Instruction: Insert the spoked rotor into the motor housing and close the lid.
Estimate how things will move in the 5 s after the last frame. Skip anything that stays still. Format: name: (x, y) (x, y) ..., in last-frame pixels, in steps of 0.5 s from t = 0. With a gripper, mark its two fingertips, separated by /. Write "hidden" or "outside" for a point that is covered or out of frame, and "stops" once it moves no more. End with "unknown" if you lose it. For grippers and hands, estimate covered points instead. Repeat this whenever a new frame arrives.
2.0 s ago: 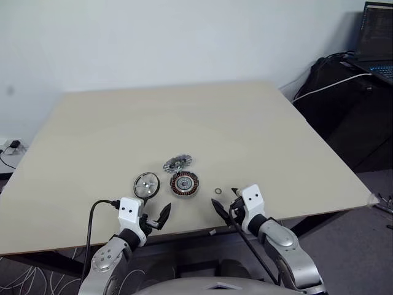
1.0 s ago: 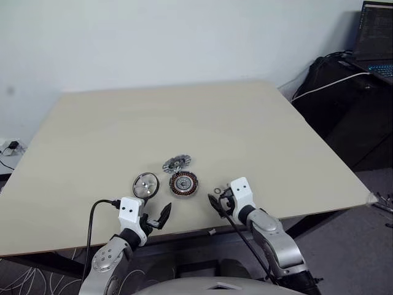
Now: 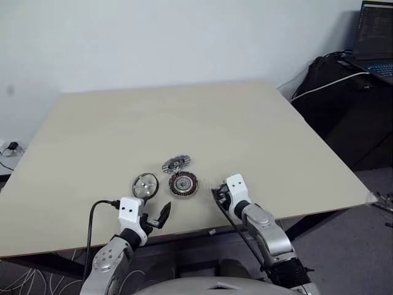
small metal ring: (216, 191) hidden hidden hidden hidden (179, 183) hidden hidden hidden (179, 184) hidden
right gripper: (212, 189)/(218, 187) (207, 184)/(210, 182) (187, 177)/(190, 175) (180, 184)/(183, 181) (179, 184)/(182, 181) (178, 185)/(183, 182) (176, 184)/(181, 180) (172, 184)/(176, 180) (176, 184)/(181, 180) (181, 186)/(184, 183) (174, 181)/(178, 178)

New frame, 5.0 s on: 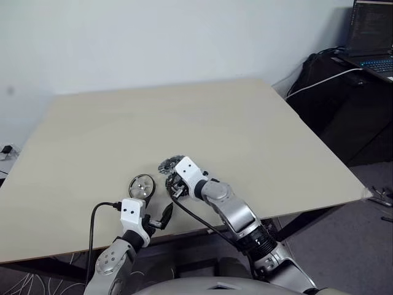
spoked rotor: (142, 187) (142, 187) (142, 187) (142, 187) (144, 186) (144, 185) (148, 184) (149, 183) (149, 183) (150, 181) (132, 166)
left gripper: (149, 199)/(173, 202) (149, 199)/(173, 203) (149, 199)/(173, 203) (129, 199)/(147, 189) (119, 197)/(138, 186) (129, 194)/(145, 183) (135, 190)/(149, 180) (131, 191)/(143, 178) (136, 190)/(146, 177) (142, 186)/(146, 180) (126, 172)/(128, 170)
right gripper: (174, 181)/(178, 178) (182, 181)/(186, 178) (190, 180)/(193, 177) (201, 183)/(204, 180) stops

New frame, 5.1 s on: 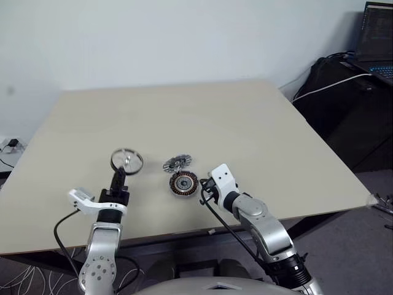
spoked rotor: (127, 162) (173, 163) (189, 177) (188, 180) (189, 183) stops
left gripper: (120, 168)/(122, 166) (161, 169)/(162, 166) (178, 180)/(178, 177) (178, 183)/(178, 179) (179, 182)/(179, 176) (173, 183)/(172, 174) (160, 189)/(160, 180) (154, 197)/(154, 188) stops
right gripper: (201, 182)/(204, 179) (202, 183)/(206, 181) (203, 183)/(207, 181) (204, 183)/(207, 180) (204, 183)/(208, 180) (204, 183)/(208, 181) (204, 186)/(208, 183) (202, 191)/(208, 186) (196, 195)/(205, 187) (193, 194)/(200, 186) (196, 194)/(200, 191)

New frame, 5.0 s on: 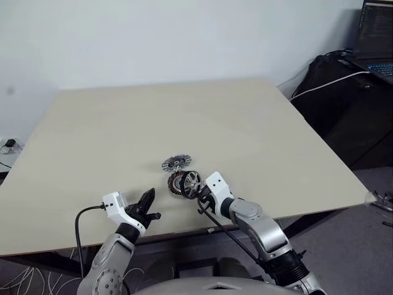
spoked rotor: (191, 185) (183, 190) (181, 190) (185, 185) (185, 178) (183, 180) (182, 183) stops
left gripper: (154, 197)/(154, 187) (154, 198)/(155, 188) (156, 198)/(157, 190) (159, 197)/(160, 189) (161, 198)/(161, 189) (161, 197)/(161, 188) (160, 198)/(161, 189) (160, 199)/(161, 191) (159, 200)/(160, 192) stops
right gripper: (196, 194)/(200, 191) (190, 194)/(194, 191) (187, 192)/(190, 189) (192, 188)/(193, 184) (192, 181)/(193, 177) (191, 181)/(191, 176) (193, 181)/(193, 171) (187, 183)/(190, 173) (181, 185)/(187, 175) (179, 187)/(188, 175) (182, 190)/(191, 175)

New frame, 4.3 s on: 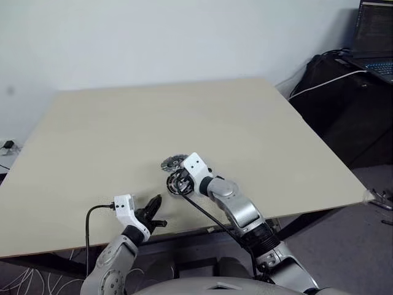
spoked rotor: (181, 183) (180, 183) (179, 184) (179, 184) (181, 184) (181, 184) (181, 183) (181, 183) (181, 184) (183, 185) (193, 182)
motor housing with copper coils: (181, 184) (180, 185) (179, 185) (179, 185) (181, 185) (181, 185) (181, 185) (181, 185) (181, 185) (183, 186) (192, 184)
round metal motor lid: (176, 163) (175, 163) (174, 163) (174, 163) (175, 163) (175, 163) (176, 163) (176, 163) (176, 164) (178, 166) (197, 162)
right gripper: (177, 186)/(187, 175) (181, 189)/(190, 175) (184, 192)/(193, 175) (180, 198)/(187, 174) (174, 198)/(179, 169) (190, 197)/(189, 166) (190, 197)/(188, 168) (190, 198)/(187, 169) (188, 199)/(185, 172) (189, 198)/(185, 173) (196, 196)/(194, 170)

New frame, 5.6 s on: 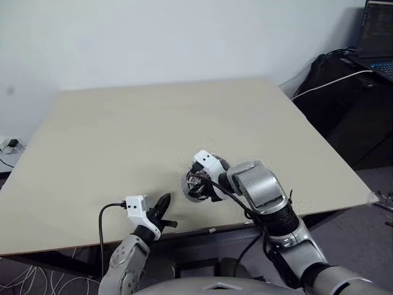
spoked rotor: (200, 183) (198, 179) (193, 181) (189, 184) (185, 187) (183, 187) (184, 187) (185, 187) (185, 187) (183, 187) (187, 187)
motor housing with copper coils: (198, 186) (196, 181) (191, 183) (188, 186) (185, 188) (184, 189) (184, 189) (185, 189) (185, 189) (183, 189) (187, 189)
round metal motor lid: (216, 164) (214, 164) (209, 165) (202, 166) (195, 166) (193, 167) (193, 167) (195, 167) (195, 167) (194, 166) (204, 170)
left gripper: (168, 200)/(170, 193) (168, 201)/(170, 194) (168, 203)/(170, 195) (167, 203)/(170, 196) (167, 204)/(170, 197) (168, 205)/(170, 197) (169, 205)/(171, 197) (168, 206)/(170, 199) stops
right gripper: (198, 198)/(201, 170) (192, 191)/(201, 167) (185, 189)/(197, 170) (181, 187)/(191, 172) (177, 186)/(185, 175) (176, 188)/(182, 174) (177, 200)/(181, 174) (186, 202)/(184, 175) (189, 202)/(185, 176) (189, 200)/(184, 176) (187, 202)/(189, 176)

